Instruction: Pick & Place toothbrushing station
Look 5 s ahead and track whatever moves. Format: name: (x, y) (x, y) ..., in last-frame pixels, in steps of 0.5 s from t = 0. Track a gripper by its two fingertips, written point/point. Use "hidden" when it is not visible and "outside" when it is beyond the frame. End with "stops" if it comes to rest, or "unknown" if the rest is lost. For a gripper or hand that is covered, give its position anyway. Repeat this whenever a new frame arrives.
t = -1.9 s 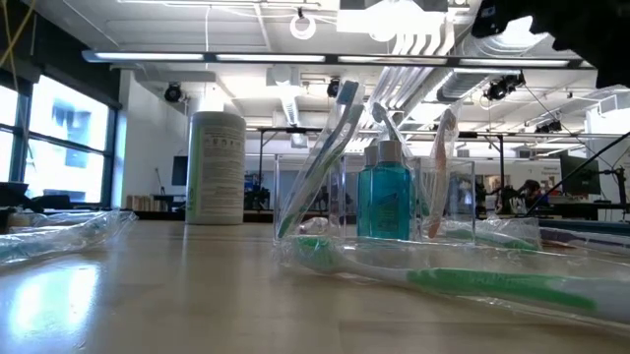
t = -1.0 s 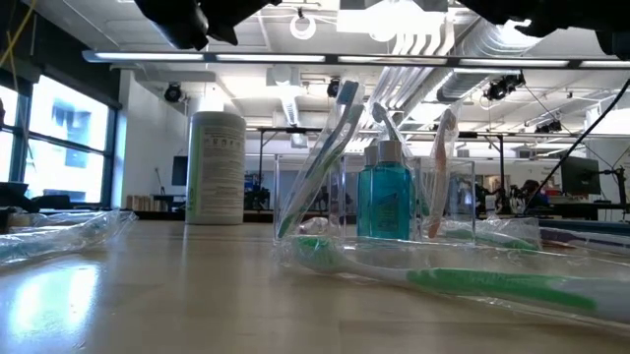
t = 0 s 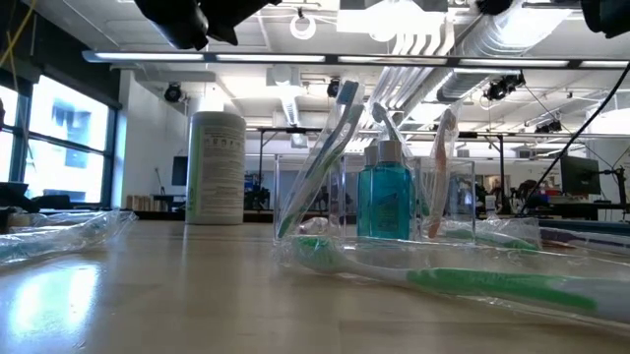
small blue mouthwash bottle: hidden hidden hidden hidden hidden hidden (402, 0) hidden hidden (412, 42) (391, 86)
robot's left gripper: outside outside outside outside outside outside outside outside outside outside (308, 45)/(275, 8)
robot's right gripper: outside outside outside outside outside outside (415, 12)/(417, 0) outside outside (441, 55)/(423, 60) (430, 79)/(413, 82)

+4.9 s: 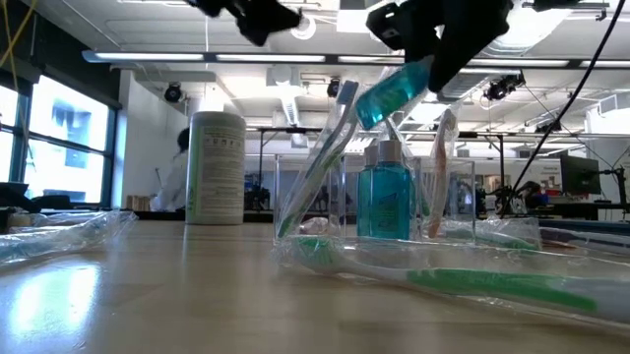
small blue mouthwash bottle: (396, 92) (372, 62) (333, 42) (329, 38) (329, 38) (329, 36) hidden hidden hidden hidden hidden
robot's left gripper: (300, 23)/outside (331, 49)/(320, 58) (332, 25)/(329, 33) (330, 30)/(328, 34) (328, 33)/(328, 34) (329, 31)/(329, 32) outside outside outside outside outside
robot's right gripper: (429, 89)/(413, 91) (404, 63)/(395, 67) (363, 43)/(359, 47) (360, 36)/(357, 41) (360, 36)/(356, 42) (369, 16)/(362, 27) outside outside outside outside outside

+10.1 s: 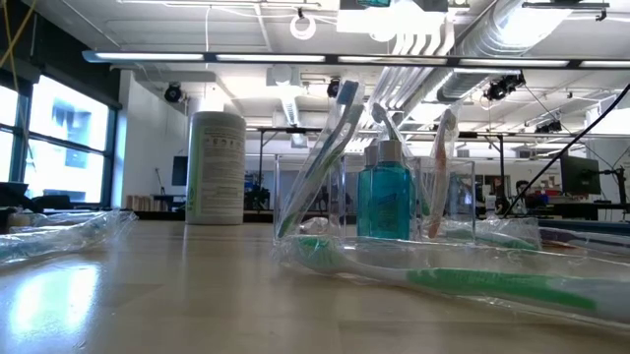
small blue mouthwash bottle: (374, 0) (375, 0) (376, 0) hidden hidden (363, 58) (364, 84) (365, 111) (365, 123) stops
robot's left gripper: outside outside outside outside outside (393, 15)/(384, 7) (395, 43)/(386, 35) (396, 74)/(389, 68) (396, 82)/(390, 75) (398, 79)/(391, 72) (398, 77)/(391, 69)

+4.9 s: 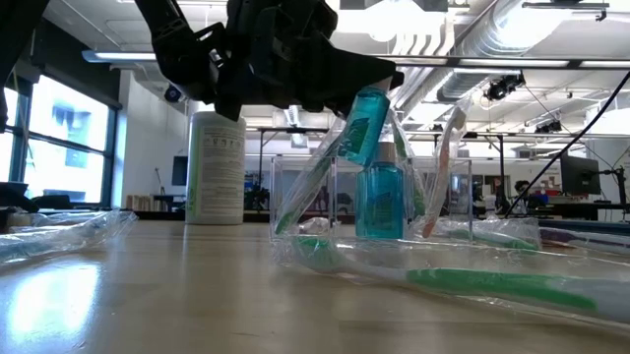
small blue mouthwash bottle: (365, 121) (369, 139) (350, 193) stops
robot's left gripper: (398, 77)/(390, 68) (399, 78)/(390, 69) (399, 81)/(390, 71) (397, 41)/(389, 31) (369, 17)/(362, 7) (336, 23)/(326, 14) (332, 29)/(323, 20) (332, 29)/(323, 20) (332, 29)/(322, 20) (322, 47)/(312, 38) (322, 47)/(312, 39)
robot's right gripper: outside outside/(436, 0) (430, 1)/(431, 6) outside/(433, 3) outside (622, 46)/(581, 88) outside/(623, 189) (571, 205)/(560, 207) (498, 200)/(525, 205) (472, 207)/(504, 215) (460, 234)/(492, 238)

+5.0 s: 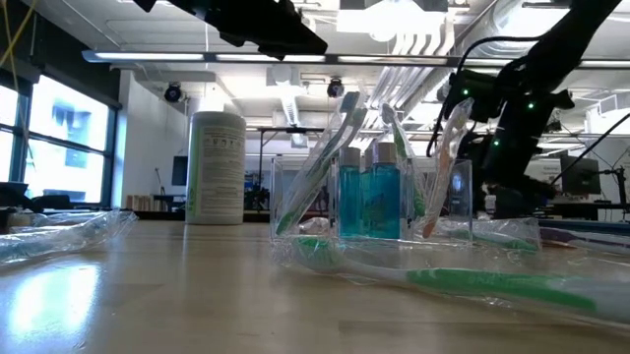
wrapped purple toothbrush: (583, 239) (572, 216) (560, 193) (549, 170) (581, 69) (561, 8) (482, 22) (448, 47) (427, 66) (422, 81) (419, 95)
robot's left gripper: (322, 47)/(312, 39) (322, 47)/(311, 38) (322, 47)/(311, 38) (321, 49)/(310, 40) (322, 47)/(312, 38) (322, 48)/(312, 39) (311, 62)/(299, 53) (311, 61)/(299, 53) stops
robot's right gripper: (460, 234)/(492, 238) (472, 236)/(483, 235) (475, 226)/(476, 226) (478, 165)/(478, 165) (546, 54)/(546, 54) outside outside outside (404, 8)/(404, 8) (398, 29)/(398, 30) (390, 55)/(389, 56)

